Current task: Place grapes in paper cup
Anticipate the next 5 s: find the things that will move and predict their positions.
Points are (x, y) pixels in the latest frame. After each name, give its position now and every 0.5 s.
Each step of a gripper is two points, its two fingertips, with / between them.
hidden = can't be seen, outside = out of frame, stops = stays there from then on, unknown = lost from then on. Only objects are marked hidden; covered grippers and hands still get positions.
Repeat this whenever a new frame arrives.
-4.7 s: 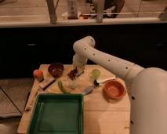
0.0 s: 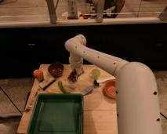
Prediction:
robot's right gripper: (76, 74)/(74, 73) (80, 76)/(70, 71) (82, 77)/(67, 70) stops

